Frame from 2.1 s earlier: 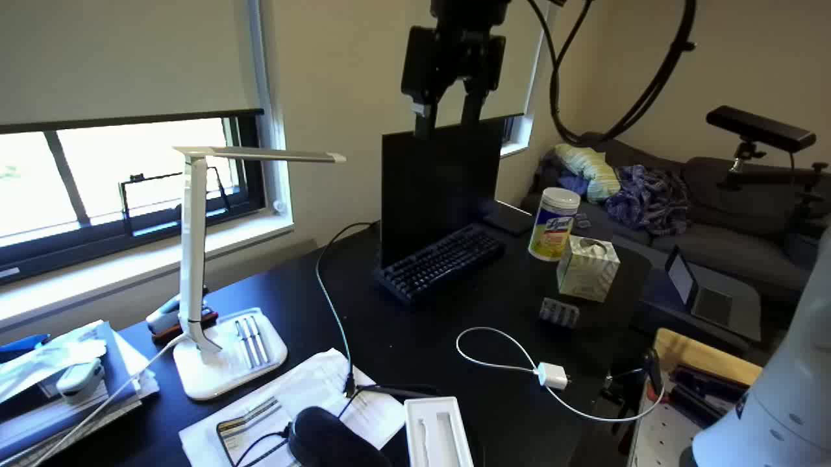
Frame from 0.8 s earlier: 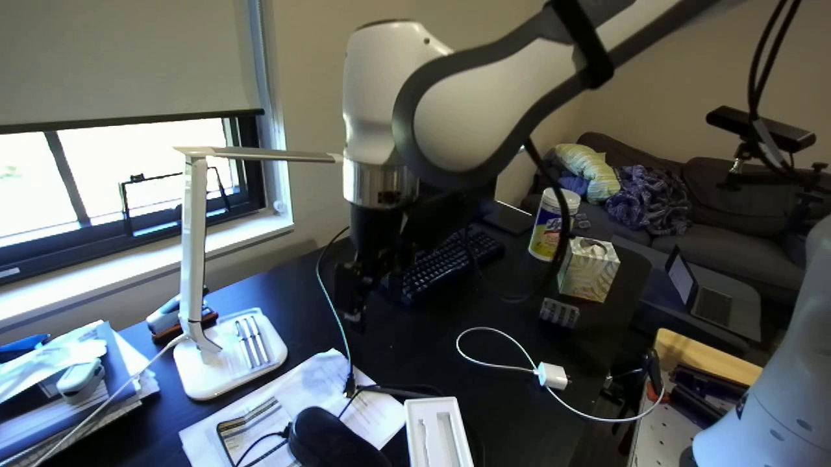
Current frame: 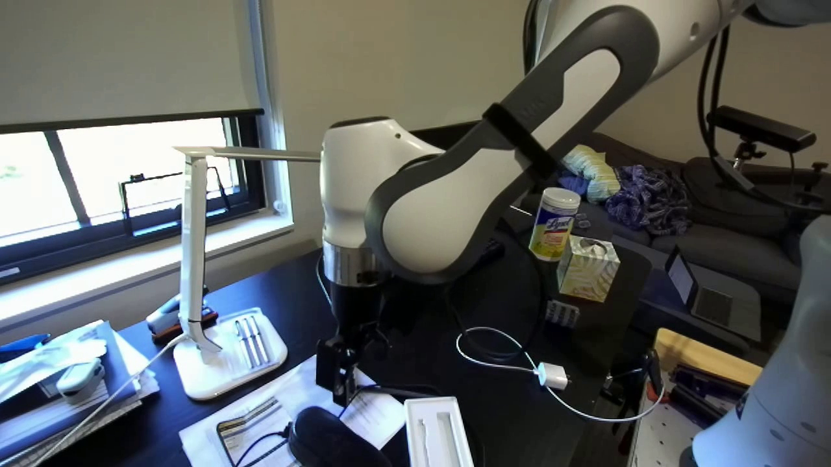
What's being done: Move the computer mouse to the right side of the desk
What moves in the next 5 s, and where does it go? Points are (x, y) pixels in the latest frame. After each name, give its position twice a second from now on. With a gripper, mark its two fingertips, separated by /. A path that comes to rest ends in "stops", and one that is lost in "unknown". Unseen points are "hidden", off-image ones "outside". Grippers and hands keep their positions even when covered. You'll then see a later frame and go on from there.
black oblong mouse-like case: (339, 449) (339, 449) (339, 449) (339, 449) (339, 449) (339, 449) (344, 446) (384, 408) (484, 338) (525, 317) (535, 298)
black two-finger gripper: (344, 403)/(379, 359) (344, 420)/(376, 374) (319, 448)/(355, 401) (304, 466)/(342, 423) (301, 466)/(341, 433) (307, 466)/(339, 439) (312, 463)/(342, 435) (352, 425)/(378, 395) (450, 353)/(470, 326) (488, 331)/(505, 305) (500, 308)/(518, 285)

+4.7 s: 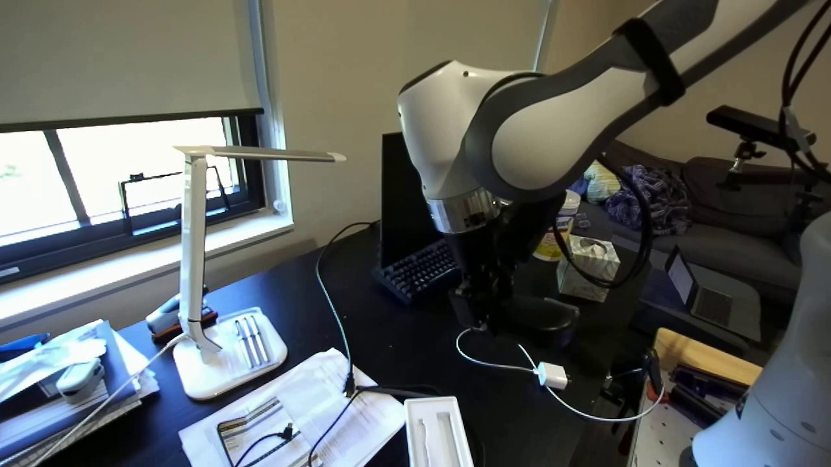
black oblong mouse-like case: (531, 314) (537, 290) (542, 265) (551, 269) (561, 277) (570, 290) (570, 307) (562, 315) (552, 318) (543, 320) (540, 321)
black two-finger gripper: (493, 328)/(510, 302) (503, 298)/(522, 277) (513, 267)/(535, 251) (523, 270)/(544, 255) (533, 278)/(554, 263) (543, 290)/(562, 276) (543, 307)/(562, 292) (536, 321)/(553, 304) (528, 323)/(549, 306) (521, 325)/(545, 309) (514, 319)/(545, 304)

